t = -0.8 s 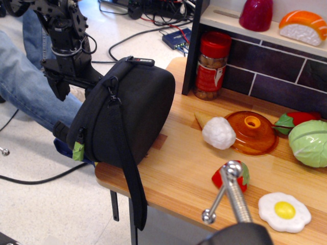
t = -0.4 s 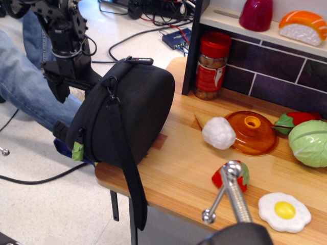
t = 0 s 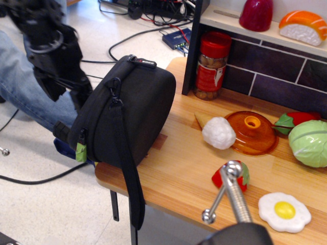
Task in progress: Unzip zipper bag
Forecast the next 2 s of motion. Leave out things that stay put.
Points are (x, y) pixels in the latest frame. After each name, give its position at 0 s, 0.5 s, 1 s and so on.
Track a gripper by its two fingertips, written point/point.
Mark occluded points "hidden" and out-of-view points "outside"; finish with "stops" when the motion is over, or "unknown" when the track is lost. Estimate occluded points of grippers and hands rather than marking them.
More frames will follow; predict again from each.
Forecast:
black robot gripper: (55, 100)/(83, 117) (27, 131)/(53, 150) (29, 175)/(56, 198) (52, 166)/(77, 184) (65, 161)/(90, 176)

